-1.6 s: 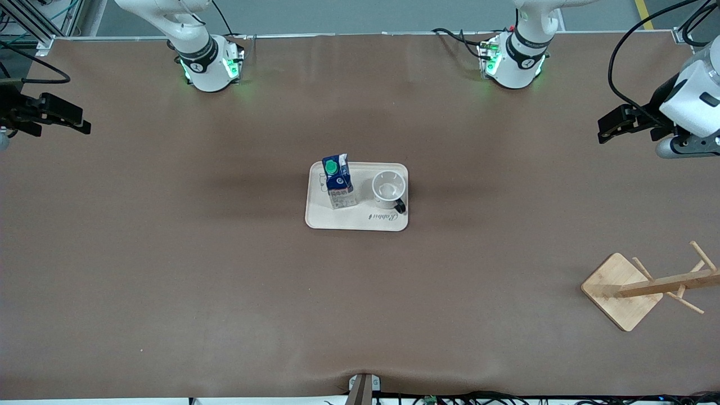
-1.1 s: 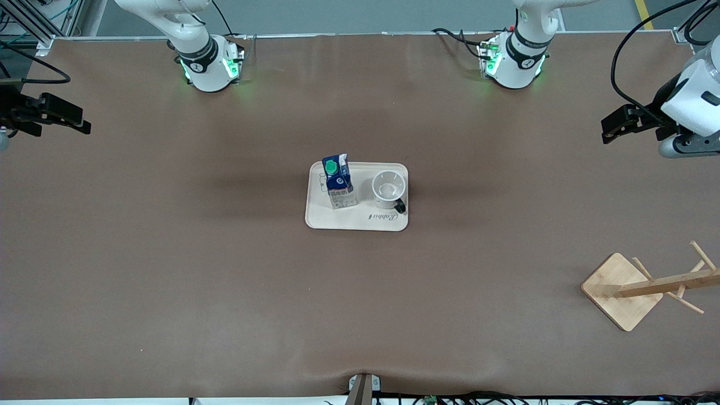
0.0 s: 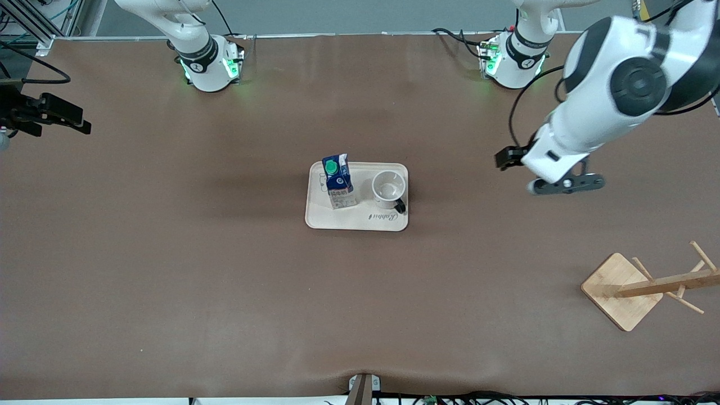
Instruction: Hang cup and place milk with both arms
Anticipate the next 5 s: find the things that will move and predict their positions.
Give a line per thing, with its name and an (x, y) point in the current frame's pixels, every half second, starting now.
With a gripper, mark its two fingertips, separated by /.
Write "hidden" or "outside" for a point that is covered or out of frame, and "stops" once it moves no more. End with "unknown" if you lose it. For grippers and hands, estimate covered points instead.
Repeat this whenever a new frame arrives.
white smiley mug: (389, 189) (389, 189) (389, 189) (389, 189) (389, 189) (384, 190) (393, 199) (428, 199) (480, 200) (534, 201) (599, 196)
robot's left gripper: (505, 166)/(543, 163) (430, 174)/(464, 165) (398, 181)/(428, 171) (387, 180)/(413, 169) (392, 182)/(406, 176) (397, 181)/(399, 180) (405, 190)/(407, 189) (444, 188)/(447, 187) (502, 195)/(505, 194) (553, 195)/(556, 195) (624, 194)/(627, 194)
robot's right gripper: (43, 132)/(88, 129) (43, 132)/(89, 129) (43, 132)/(89, 129) (43, 132)/(89, 129) (46, 135)/(91, 133) (48, 141)/(93, 140) (64, 161)/(108, 157) (125, 182)/(163, 175) (199, 195)/(235, 182) (274, 194)/(306, 178) (296, 190)/(327, 176)

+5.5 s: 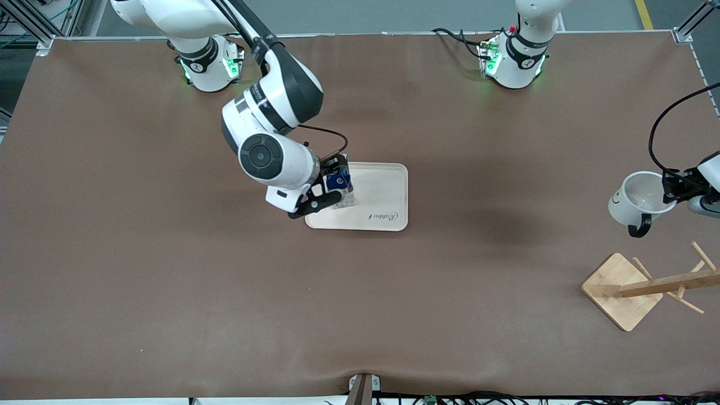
white smiley mug: (639, 201) (660, 210) (680, 215) (688, 221) (692, 230) (686, 244) (675, 259) (674, 263) (674, 262) stops
blue and white milk carton: (340, 182) (340, 182) (340, 182) (336, 182) (314, 184) (260, 193) (200, 206) (162, 215) (147, 203) stops
robot's left gripper: (666, 200)/(669, 200) (686, 210)/(690, 211) (710, 216)/(714, 217) outside outside (716, 233)/outside (700, 221)/outside (675, 204)/outside (632, 197)/(675, 197) (595, 197)/(637, 195) (549, 200)/(593, 197)
robot's right gripper: (307, 180)/(338, 167) (322, 171)/(353, 159) (322, 175)/(348, 164) (328, 172)/(345, 166) (298, 170)/(315, 166) (241, 181)/(260, 178) (175, 198)/(195, 196) (129, 208)/(147, 203) (119, 195)/(136, 191) (121, 191)/(138, 187) (114, 191)/(146, 184)

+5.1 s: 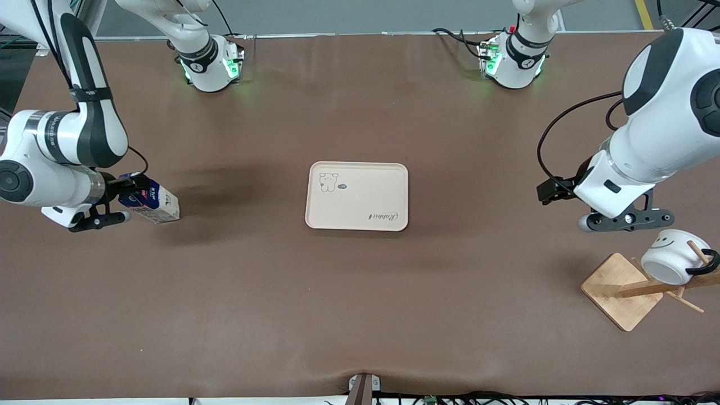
robot's left gripper: (546, 200)/(590, 197) (545, 203)/(590, 201) (573, 202)/(620, 197) (594, 171)/(644, 166) (588, 143)/(634, 139) (594, 129)/(640, 126) (604, 122)/(652, 120) (613, 123)/(661, 119) (615, 122)/(663, 119) stops
robot's right gripper: (112, 193)/(145, 186) (98, 201)/(133, 194) (82, 205)/(120, 198) (39, 215)/(84, 208) (55, 197)/(100, 191) (41, 192)/(91, 187) (21, 158)/(81, 152) (9, 166)/(65, 158) (13, 145)/(65, 139) stops

